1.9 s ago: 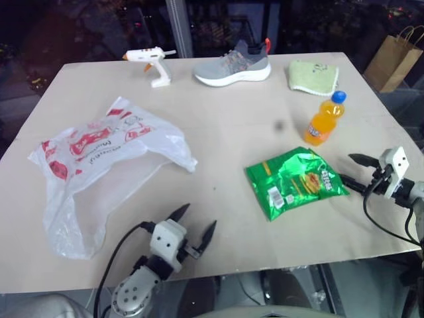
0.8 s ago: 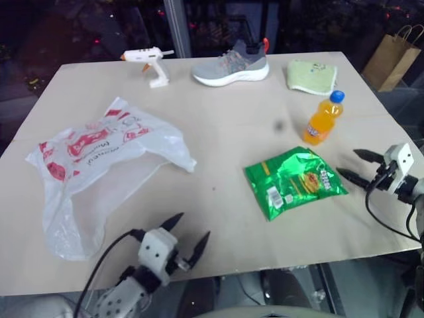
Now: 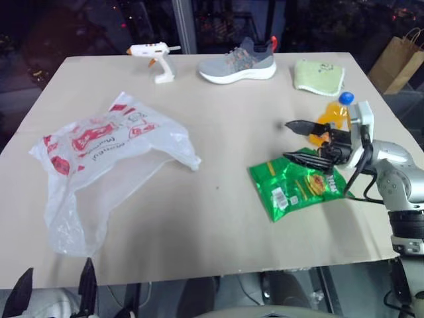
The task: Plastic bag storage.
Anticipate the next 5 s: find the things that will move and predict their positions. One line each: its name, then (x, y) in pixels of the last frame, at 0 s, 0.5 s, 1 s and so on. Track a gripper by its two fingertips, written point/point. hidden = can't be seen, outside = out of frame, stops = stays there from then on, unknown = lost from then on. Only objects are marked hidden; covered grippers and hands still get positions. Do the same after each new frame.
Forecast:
white plastic bag with red print: (103, 166) (101, 163) (106, 148) (127, 118) (159, 113) (167, 123) (162, 129) (161, 131) (160, 132) stops
green snack packet: (295, 182) (295, 182) (295, 182) (295, 182) (295, 182) (294, 182) (291, 185) (291, 185) (291, 185) (289, 185) (283, 187)
left gripper: (32, 268)/(89, 257) (61, 244)/(107, 231) (104, 181)/(122, 176) (177, 129)/(183, 128) (206, 139)/(212, 139) (184, 158)/(190, 159) (164, 162)/(173, 166) (143, 178)/(171, 180) (138, 180)/(174, 180) (142, 176)/(167, 176) (133, 173)/(143, 172)
right gripper: (285, 124)/(282, 154) (279, 127)/(276, 156) (285, 127)/(279, 155) (300, 125)/(289, 150) (326, 133)/(312, 149) (333, 154)/(322, 161) (323, 171)/(314, 178) (323, 170)/(314, 178) (323, 169)/(313, 178) (318, 171)/(309, 179) (306, 179)/(301, 182)

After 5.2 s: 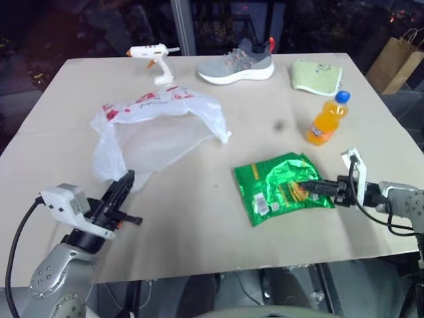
white plastic bag with red print: (158, 133) (157, 128) (165, 129) (175, 133) (174, 129) (172, 131) (174, 131) (173, 131) (171, 129) (178, 134) (184, 138)
green snack packet: (281, 187) (247, 158) (218, 143) (197, 135) (192, 135) (201, 140) (202, 141) (201, 141) (199, 142) (202, 137) (205, 134)
orange soda bottle: (325, 120) (325, 120) (325, 120) (325, 120) (325, 120) (325, 120) (322, 118) (319, 116) (293, 111) (236, 129) (190, 142)
left gripper: (129, 172)/(134, 170) (147, 165)/(151, 164) (182, 170)/(187, 168) (216, 178)/(221, 178) (211, 164)/(217, 163) (191, 152)/(197, 151) (191, 152)/(196, 152) (192, 152)/(197, 152) (199, 148)/(203, 148) (211, 147)/(216, 147) (220, 147)/(226, 147)
right gripper: (301, 182)/(297, 184) (267, 153)/(264, 155) (236, 140)/(233, 141) (212, 133)/(209, 135) (196, 133)/(190, 135) (272, 123)/(256, 134) (296, 110)/(280, 120) (308, 106)/(293, 114) (295, 101)/(281, 107) (241, 115)/(230, 121) (207, 124)/(198, 133)

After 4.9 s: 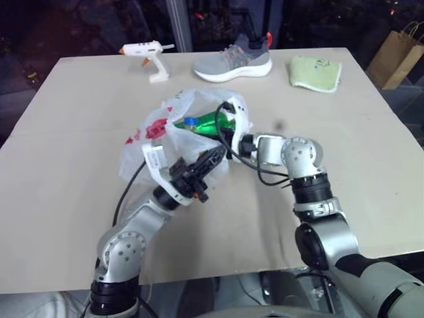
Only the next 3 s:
white plastic bag with red print: (184, 138) (184, 138) (185, 138) (192, 130) (203, 108) (215, 87) (219, 78)
green snack packet: (205, 134) (209, 134) (211, 135) (217, 131) (228, 119) (239, 107) (244, 103)
left gripper: (221, 146)/(226, 146) (219, 148)/(224, 148) (218, 149)/(224, 149) (208, 136)/(214, 136) (183, 104)/(189, 103) (158, 71)/(165, 69) (131, 66)/(142, 64)
right gripper: (197, 126)/(189, 133) (250, 119)/(237, 133) (260, 107)/(246, 120) (262, 100)/(254, 106) (287, 93)/(280, 97) (312, 86)/(306, 88) (335, 77)/(327, 79)

